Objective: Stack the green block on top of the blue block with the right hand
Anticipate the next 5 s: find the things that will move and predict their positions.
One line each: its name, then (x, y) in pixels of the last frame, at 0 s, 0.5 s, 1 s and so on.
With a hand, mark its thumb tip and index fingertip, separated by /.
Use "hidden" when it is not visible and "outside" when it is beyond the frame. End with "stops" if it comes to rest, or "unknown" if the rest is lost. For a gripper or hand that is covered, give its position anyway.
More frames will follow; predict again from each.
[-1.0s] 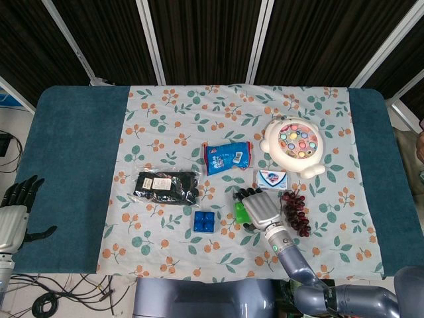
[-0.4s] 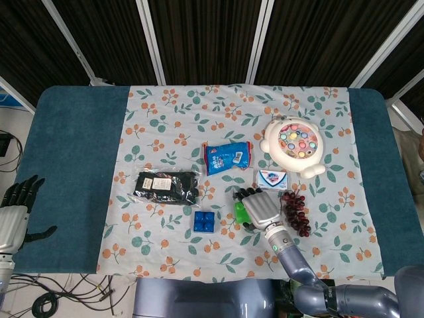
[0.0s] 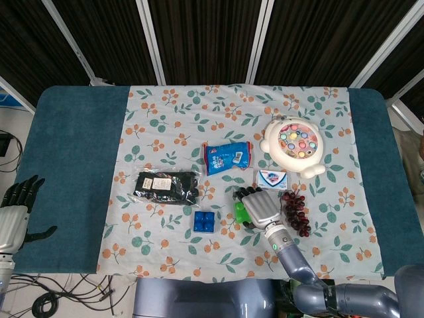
green block: (244, 212) (245, 211) (244, 210) (231, 207) (212, 205) (207, 207) (208, 210) (204, 211) stops
right robot hand: (243, 223)/(236, 196) (244, 223)/(238, 199) (242, 221)/(237, 199) (231, 218)/(223, 196) (212, 217)/(204, 193) (207, 220)/(199, 195) (207, 223)/(200, 198) (204, 223)/(197, 200) stops

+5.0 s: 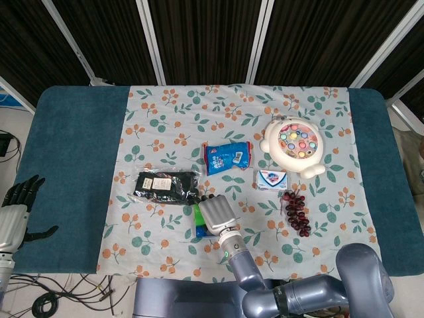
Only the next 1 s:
right robot hand: (205, 225)/(197, 202) (211, 225)/(201, 188) (250, 223)/(243, 177)

